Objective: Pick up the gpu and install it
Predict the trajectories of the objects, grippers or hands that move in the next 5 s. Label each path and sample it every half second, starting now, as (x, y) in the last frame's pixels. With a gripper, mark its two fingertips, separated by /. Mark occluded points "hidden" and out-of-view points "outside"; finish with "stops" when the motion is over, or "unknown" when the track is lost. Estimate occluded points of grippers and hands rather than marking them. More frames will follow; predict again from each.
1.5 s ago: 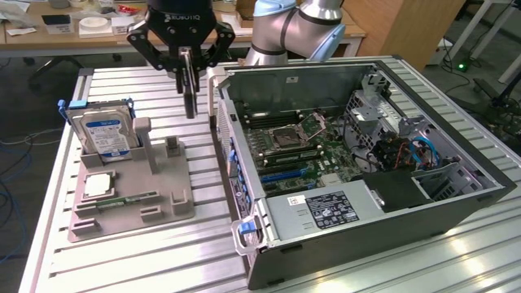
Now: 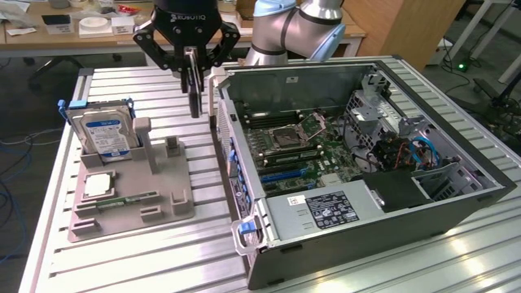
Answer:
graphics card: (194, 84) (195, 84) (197, 84) (199, 84) (201, 84) (203, 83) (205, 83) (206, 83) (208, 83) stops
gripper: (199, 89)/(187, 90) (201, 89)/(188, 90) (202, 89)/(190, 90) (204, 89)/(191, 90) (205, 89)/(193, 90) (207, 89)/(194, 89) (208, 89)/(196, 89) (210, 88)/(198, 89) (211, 88)/(199, 89) stops

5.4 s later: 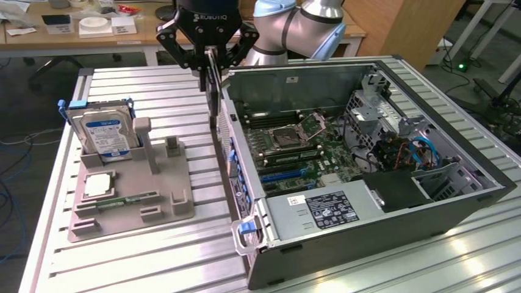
graphics card: (213, 83) (215, 83) (217, 83) (219, 82) (221, 82) (223, 82) (225, 82) (227, 82) (229, 82) stops
gripper: (216, 88)/(204, 89) (218, 88)/(206, 89) (219, 88)/(208, 88) (221, 88)/(209, 88) (223, 87)/(211, 88) (225, 87)/(213, 88) (227, 87)/(215, 88) (228, 87)/(217, 88) (230, 87)/(218, 88) stops

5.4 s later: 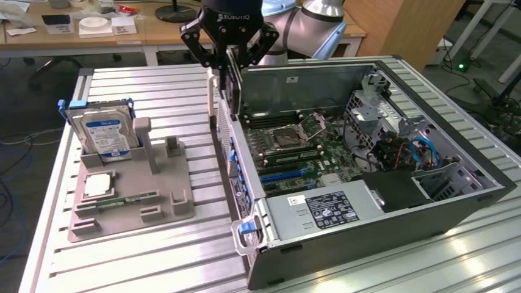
graphics card: (234, 81) (235, 81) (237, 81) (239, 81) (241, 81) (243, 81) (245, 81) (247, 81) (248, 81) (250, 81) (253, 81)
gripper: (234, 87)/(223, 87) (236, 86)/(224, 87) (237, 86)/(226, 87) (239, 86)/(227, 87) (240, 86)/(229, 87) (242, 86)/(231, 87) (244, 86)/(232, 86) (246, 86)/(234, 86) (247, 85)/(236, 86) stops

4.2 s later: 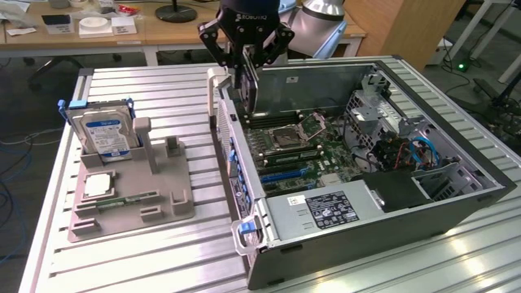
graphics card: (249, 81) (251, 81) (253, 81) (256, 81) (258, 81) (260, 80) (261, 80) (263, 80) (266, 80) (268, 80) (270, 80)
gripper: (248, 85)/(237, 86) (250, 85)/(239, 86) (252, 85)/(241, 86) (254, 85)/(243, 86) (256, 85)/(245, 85) (259, 85)/(248, 85) (261, 84)/(250, 85) (263, 84)/(252, 85) (265, 84)/(254, 85) stops

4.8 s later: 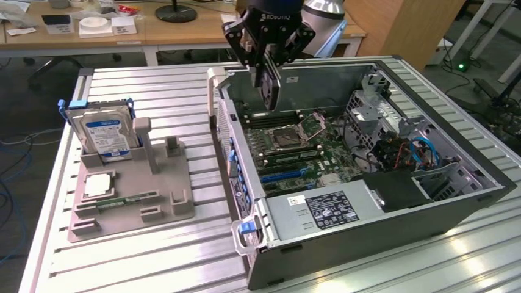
graphics card: (269, 80) (272, 80) (274, 80) (277, 80) (280, 79) (282, 79) (286, 79) (289, 79) (292, 79) (295, 79) (298, 79)
gripper: (267, 84)/(257, 85) (269, 84)/(259, 84) (271, 84)/(261, 84) (274, 83)/(263, 84) (276, 83)/(266, 84) (279, 83)/(268, 84) (282, 83)/(272, 83) (285, 83)/(275, 83) (288, 82)/(277, 83) (290, 82)/(280, 83) (292, 82)/(282, 83)

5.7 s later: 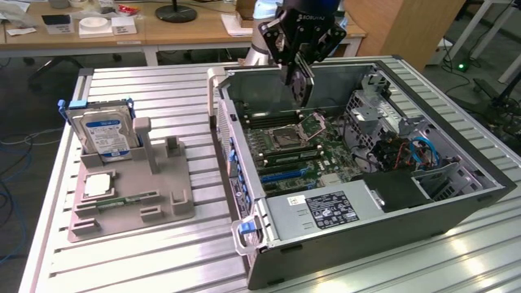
graphics card: (301, 78) (304, 78) (308, 78) (311, 78) (318, 78) (325, 78) (332, 77) (340, 77) (343, 77) stops
gripper: (296, 82)/(286, 82) (298, 82)/(288, 82) (301, 81)/(291, 82) (304, 81)/(295, 82) (310, 81)/(301, 82) (317, 81)/(308, 81) (324, 80)/(315, 81) (331, 80)/(322, 80) (336, 79)/(327, 80) stops

